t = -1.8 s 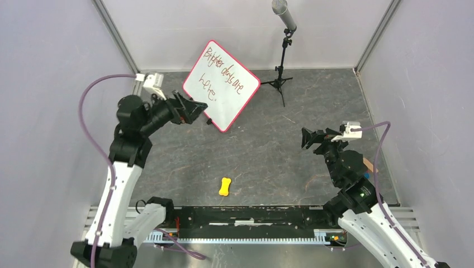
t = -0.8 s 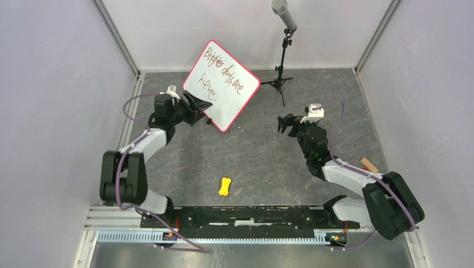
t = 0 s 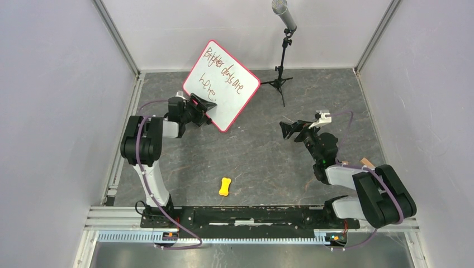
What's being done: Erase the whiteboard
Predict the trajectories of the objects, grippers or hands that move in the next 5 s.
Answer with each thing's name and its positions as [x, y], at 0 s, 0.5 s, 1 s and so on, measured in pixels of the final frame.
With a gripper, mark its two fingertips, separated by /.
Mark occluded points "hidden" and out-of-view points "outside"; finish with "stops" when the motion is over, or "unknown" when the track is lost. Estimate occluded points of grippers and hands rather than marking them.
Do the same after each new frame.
yellow bone-shaped eraser: [225, 187] [225, 187] [225, 187] [225, 187] [225, 187] [225, 187] [225, 187] [224, 169] [223, 150] [229, 118] [232, 92]
robot's left gripper: [210, 115]/[216, 104] [218, 126]/[222, 120] [214, 142]/[224, 133] [211, 182]/[231, 183] [214, 188]/[231, 191] [220, 184]/[231, 185] [221, 186]/[230, 187] [222, 184]/[227, 185] [216, 161]/[221, 162] [225, 114]/[230, 113] [228, 93]/[232, 91]
robot's right gripper: [281, 122]/[297, 120] [280, 122]/[296, 121] [280, 122]/[295, 120] [274, 125]/[289, 122] [274, 125]/[288, 123] [273, 125]/[287, 123] [272, 125]/[286, 123] [271, 123]/[284, 122] [263, 94]/[275, 93] [255, 95]/[261, 94] [254, 97]/[257, 96]

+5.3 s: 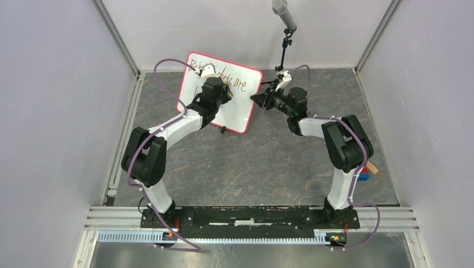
yellow bone-shaped eraser: [227, 90] [229, 93] [230, 90] [229, 95] [228, 107] [226, 119] [226, 121] [226, 121] [228, 123] [230, 123] hidden
robot's left gripper: [224, 92]/[227, 90] [223, 94]/[224, 93] [221, 97]/[234, 91] [225, 97]/[234, 90] [224, 99]/[235, 90] [235, 101]/[248, 93] [214, 106]/[230, 97] [220, 119]/[235, 112] [229, 125]/[245, 119] [220, 119]/[237, 121] [225, 121]/[238, 130]

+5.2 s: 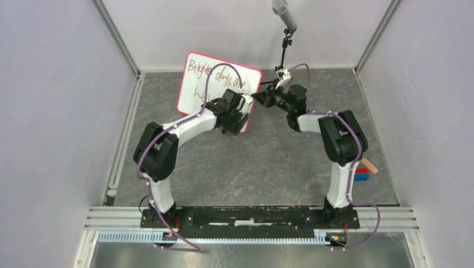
yellow bone-shaped eraser: hidden [231, 123] [229, 119] [205, 101] [209, 94] [212, 90] [196, 84] [197, 85] [194, 93] [193, 89] [199, 87]
robot's left gripper: [226, 121]/[238, 130] [229, 119]/[239, 127] [228, 118]/[233, 121] [204, 101]/[210, 101] [212, 96]/[217, 95] [215, 92]/[221, 92] [195, 87]/[199, 84] [202, 85]/[207, 83] [192, 95]/[197, 92] [193, 92]/[197, 89] [208, 76]/[213, 73]

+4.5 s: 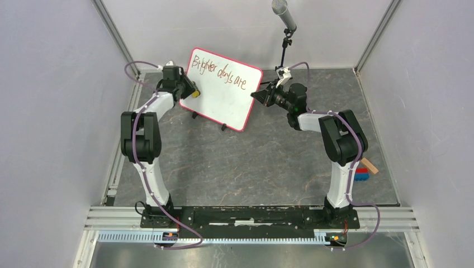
yellow bone-shaped eraser: [193, 89] [199, 87] [210, 84] [247, 71] hidden hidden hidden [224, 76] [230, 74] [237, 71] [217, 67]
robot's left gripper: [193, 91]/[197, 88] [208, 76]/[213, 73] [204, 87]/[208, 84] [244, 72]/[249, 71] [224, 76]/[229, 75] [229, 79]/[234, 78] [246, 85]/[251, 85] [209, 77]/[214, 75] [226, 72]/[232, 71] [237, 73]/[242, 73] [209, 70]/[220, 68]

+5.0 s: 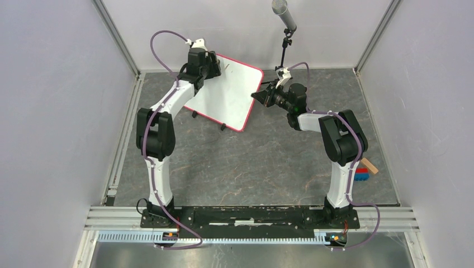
yellow bone-shaped eraser: [216, 67] [216, 67] [215, 67] [216, 67] [215, 67] [217, 68] [229, 71] [220, 64] [223, 66] [227, 71] [227, 71]
robot's left gripper: [208, 71]/[220, 69] [207, 75]/[221, 71] [209, 64]/[217, 62] [209, 67]/[219, 64] [209, 68]/[220, 65] [213, 68]/[218, 67] [233, 73]/[239, 73] [214, 62]/[219, 61] [220, 66]/[225, 65] [220, 74]/[234, 73] [209, 111]/[224, 107]

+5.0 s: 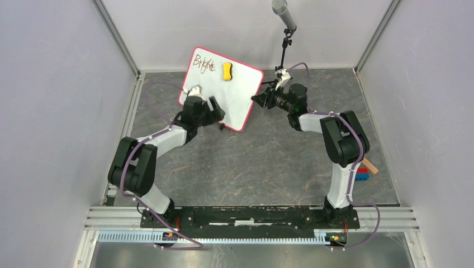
red-framed whiteboard: [221, 89] [221, 89] [221, 88] [221, 88] [221, 89] [221, 99] stops
yellow bone-shaped eraser: [227, 71] [227, 71] [227, 70] [227, 70] [227, 71] [226, 81] [226, 84] hidden hidden hidden hidden
robot's left gripper: [210, 117]/[224, 112] [219, 129]/[231, 127] [222, 128]/[229, 128] [222, 125]/[232, 126] [226, 125]/[228, 126] [232, 138]/[235, 139] [223, 124]/[241, 125] [218, 84]/[232, 83] [219, 81]/[232, 81] [219, 83]/[228, 82] [225, 83]/[231, 83]

